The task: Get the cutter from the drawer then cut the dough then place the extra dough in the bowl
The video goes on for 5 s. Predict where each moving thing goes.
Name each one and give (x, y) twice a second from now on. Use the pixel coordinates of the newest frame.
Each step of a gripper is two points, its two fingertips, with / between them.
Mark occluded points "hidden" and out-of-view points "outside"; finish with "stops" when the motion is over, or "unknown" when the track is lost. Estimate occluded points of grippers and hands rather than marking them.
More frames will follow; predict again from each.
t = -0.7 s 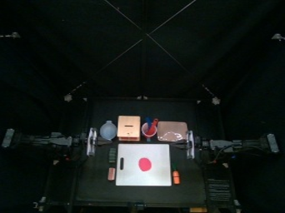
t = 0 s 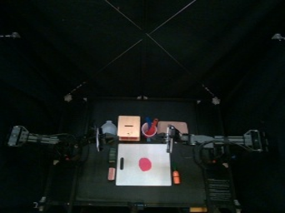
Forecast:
left gripper: (117, 139)/(117, 137) (119, 137)/(119, 136) (121, 136)/(120, 135) (123, 137)/(121, 136) (125, 143)/(123, 140) (129, 144)/(126, 141) (131, 143)/(126, 140) (132, 142)/(127, 139) (132, 141)/(127, 139) (130, 141)/(128, 140) (130, 142)/(128, 141)
right gripper: (152, 139)/(152, 137) (137, 134)/(137, 132) (128, 131)/(128, 128) stops

